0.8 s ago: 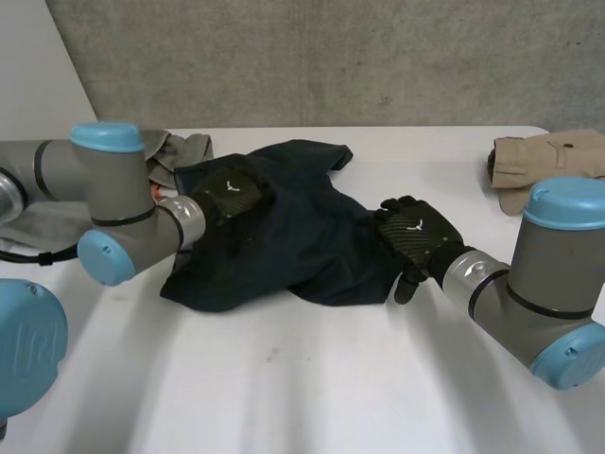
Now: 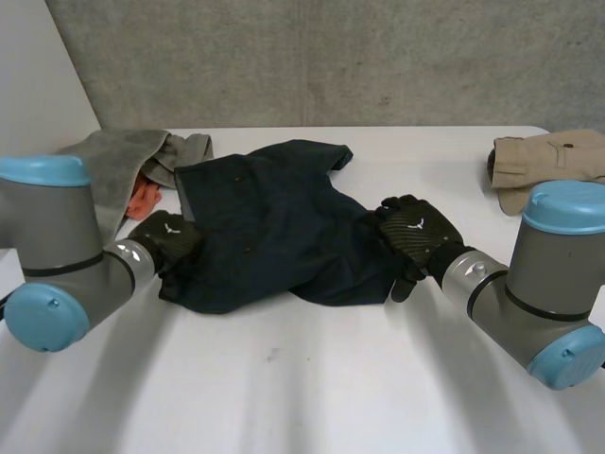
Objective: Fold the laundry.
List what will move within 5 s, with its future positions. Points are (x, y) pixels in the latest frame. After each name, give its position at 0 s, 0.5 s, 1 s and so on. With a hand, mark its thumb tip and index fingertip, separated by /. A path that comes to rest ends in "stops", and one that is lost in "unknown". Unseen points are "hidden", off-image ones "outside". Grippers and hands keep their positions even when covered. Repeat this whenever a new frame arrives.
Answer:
dark navy shorts: (276, 233) (200, 171) (225, 202) (261, 240) (244, 217) (217, 178) (216, 171) (254, 212) (293, 253) (302, 289) (302, 289)
left gloved robot hand: (182, 268)/(199, 251) outside (340, 192)/(390, 157) (236, 215)/(270, 183) (142, 183)/(167, 157) (100, 105)/(128, 86) (92, 102)/(123, 82) (134, 209)/(167, 180) (176, 316)/(211, 278) (176, 376)/(229, 323) (178, 399)/(220, 307)
right gloved robot hand: (398, 297)/(367, 222) (402, 284)/(369, 206) (431, 252)/(405, 171) (423, 274)/(387, 201) (411, 252)/(370, 198) (419, 169)/(388, 139) (433, 145)/(408, 129) (454, 208)/(430, 191) (476, 270)/(452, 253) (493, 342)/(439, 291) (449, 365)/(400, 313)

